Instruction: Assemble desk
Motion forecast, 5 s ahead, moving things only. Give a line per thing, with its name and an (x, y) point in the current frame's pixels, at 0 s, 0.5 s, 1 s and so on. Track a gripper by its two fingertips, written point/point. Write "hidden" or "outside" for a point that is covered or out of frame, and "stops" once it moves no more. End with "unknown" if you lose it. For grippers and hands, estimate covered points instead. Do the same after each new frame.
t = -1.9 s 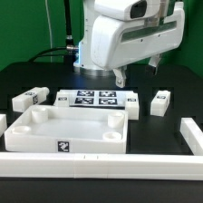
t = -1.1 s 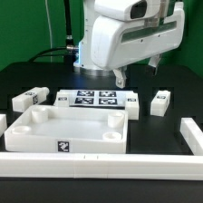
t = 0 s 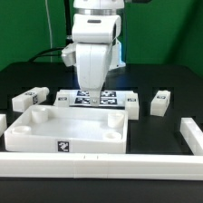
white square tabletop: (70, 128) (70, 128) (70, 128) (71, 128) (79, 130) (100, 134) (120, 138) (130, 137) stops
gripper: (95, 103)/(99, 92) (95, 111)/(98, 98) (95, 122)/(98, 108) (96, 117)/(97, 114) (96, 116)/(96, 114) (106, 119)/(106, 118) (134, 123)/(134, 122) (148, 123)/(148, 122) (148, 129)/(146, 117) (142, 103)/(149, 93) (141, 102)/(149, 93)

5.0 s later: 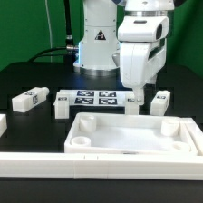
gripper: (141, 102)/(149, 93) (136, 101)/(156, 93) (134, 99)/(161, 94) (138, 95)/(169, 95) (144, 95)/(174, 96) (142, 94)/(172, 95) (145, 94)/(174, 94) (146, 94)/(175, 94) (149, 96)/(177, 97) (147, 101)/(175, 102) (149, 103)/(170, 104)

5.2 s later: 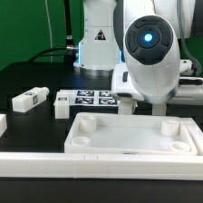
white table leg: (159, 103) (163, 94) (167, 87) (168, 86) (172, 78) (173, 69) (176, 69) (182, 71) (181, 80) (184, 85) (179, 91)
gripper: (152, 103)/(168, 104) (156, 101)/(169, 101) (160, 85)/(173, 84) (159, 90)/(173, 88) (162, 79)/(177, 77) (164, 61)/(180, 59) (167, 58)/(184, 56) (172, 58)/(189, 55) (173, 65)/(190, 63) (175, 66)/(192, 64) (166, 78)/(184, 77)

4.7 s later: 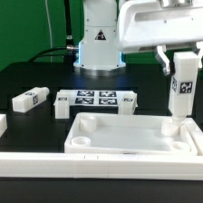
white table leg: (183, 88) (176, 94) (184, 97) (185, 101) (185, 106) (185, 111) (184, 115) stops
gripper: (173, 73)/(190, 71) (167, 78)/(184, 77) (175, 80)/(193, 79) (175, 83)/(193, 82) (177, 91)/(195, 90) (176, 95)/(193, 94) (174, 98)/(192, 97) (165, 99)/(200, 97) (162, 92)/(201, 91) (164, 88)/outside (173, 91)/outside

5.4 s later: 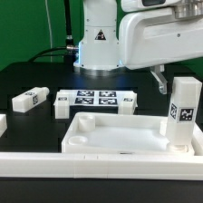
white square tabletop: (128, 137) (128, 137) (128, 137) (128, 137) (128, 137) (128, 138) (131, 138) (134, 139) stops
white table leg: (184, 115) (184, 115) (184, 115) (183, 115) (183, 115) (183, 115) (184, 115) (186, 115) (188, 115) (186, 115) (186, 115)
gripper: (171, 91)/outside (165, 89)/(201, 85) (165, 90)/outside (162, 94)/(201, 90) (173, 93)/(191, 91) (173, 93)/(192, 91) (175, 92)/(195, 93) (182, 92)/(199, 94) (185, 91)/outside (177, 91)/outside (171, 95)/outside

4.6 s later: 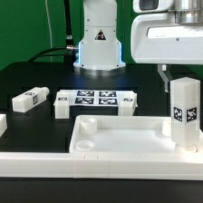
gripper: (176, 91)/outside (170, 96)/outside (172, 97)/outside (181, 97)/(201, 94) (183, 97)/(200, 94) (179, 96)/(199, 96) (177, 96)/(196, 97) (175, 95)/(201, 98) (169, 96)/outside (170, 99)/outside (174, 101)/outside

